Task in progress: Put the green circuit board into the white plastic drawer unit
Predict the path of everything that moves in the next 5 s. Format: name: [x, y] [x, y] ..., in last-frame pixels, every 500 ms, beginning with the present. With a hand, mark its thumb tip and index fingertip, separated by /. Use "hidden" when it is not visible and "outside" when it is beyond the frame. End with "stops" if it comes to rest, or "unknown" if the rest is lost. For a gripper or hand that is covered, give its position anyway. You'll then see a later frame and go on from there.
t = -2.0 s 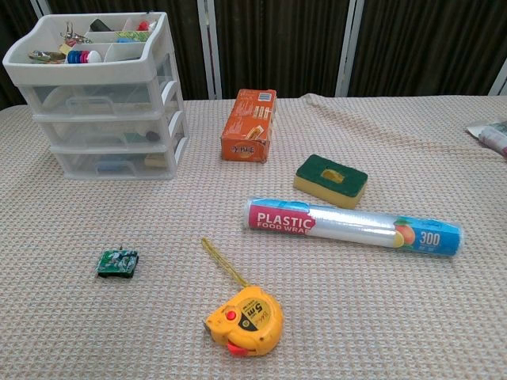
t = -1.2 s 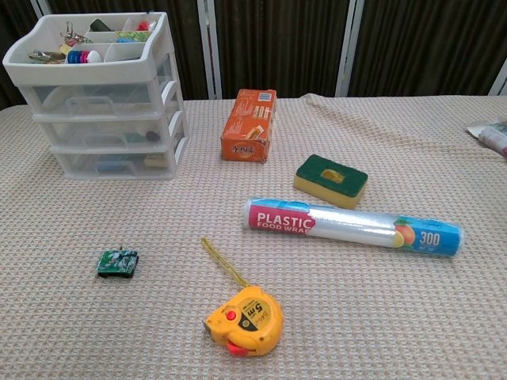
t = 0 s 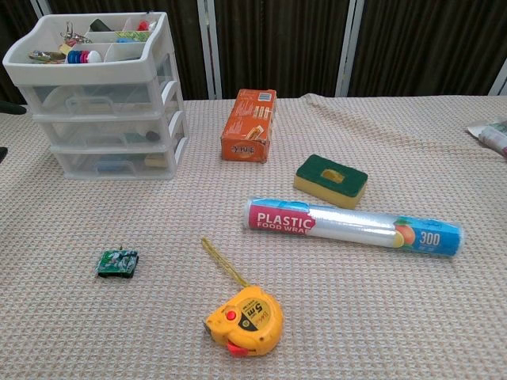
left robot hand: [6, 150]/[25, 110] [46, 125]/[58, 100] [70, 125]/[80, 104] [88, 129]/[97, 110] [97, 127]/[109, 112] [102, 125]/[116, 114] [97, 126]/[117, 117] [87, 131]/[110, 122] [63, 123]/[90, 108] [25, 93]/[57, 74] [18, 94]/[46, 80]

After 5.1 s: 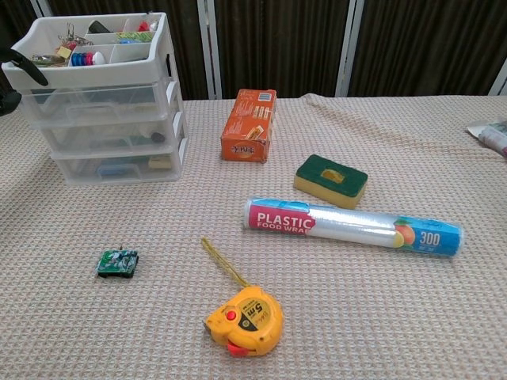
clear plastic drawer: [96, 95] [94, 99] [91, 106] [88, 113] [85, 120] stops
left robot hand: [18, 96]/[45, 83] [22, 101]/[45, 97] [21, 99]/[38, 108] [15, 106]/[30, 117] [8, 114]/[22, 126] [10, 127]/[24, 126] [16, 213]/[51, 174] [43, 258]/[82, 207] [80, 275]/[107, 237] [96, 277]/[121, 241] [112, 269]/[132, 243]

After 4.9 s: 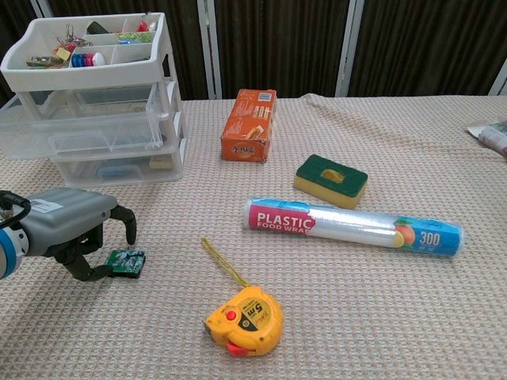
green circuit board: [125, 264] [129, 264] [126, 252] [128, 229] [129, 154] [102, 86] [75, 86] [71, 113] [67, 123] [55, 127] [53, 127]
left robot hand: [111, 269]/[131, 243] [116, 269]/[135, 243] [112, 257]/[133, 231] [113, 234]/[136, 206] [113, 157]/[136, 130] [87, 88]/[108, 64] [62, 87]/[80, 66] [59, 115]/[76, 95] [60, 121]/[74, 100] [60, 113]/[66, 89] [16, 91]/[78, 73]

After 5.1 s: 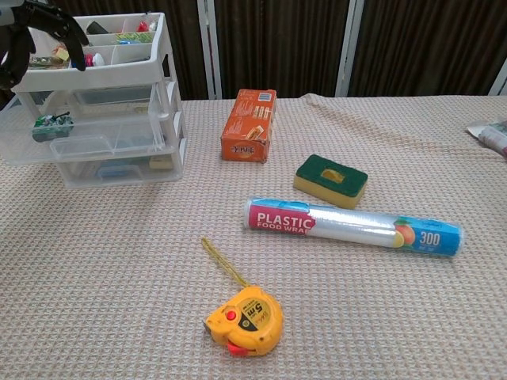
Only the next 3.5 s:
green circuit board: [53, 127] [53, 127] [53, 127] [53, 127] [58, 118] [65, 104] [70, 93] [70, 91]
clear plastic drawer: [86, 125] [86, 125] [86, 125] [86, 125] [89, 114] [93, 100] [97, 91] [97, 89]
left robot hand: [6, 85]/[82, 69] [2, 78]/[37, 93] [8, 121]/[59, 130] [28, 139]/[86, 143] [21, 122]/[76, 127] [17, 109]/[71, 113] [15, 98]/[67, 101] [11, 95]/[61, 97]

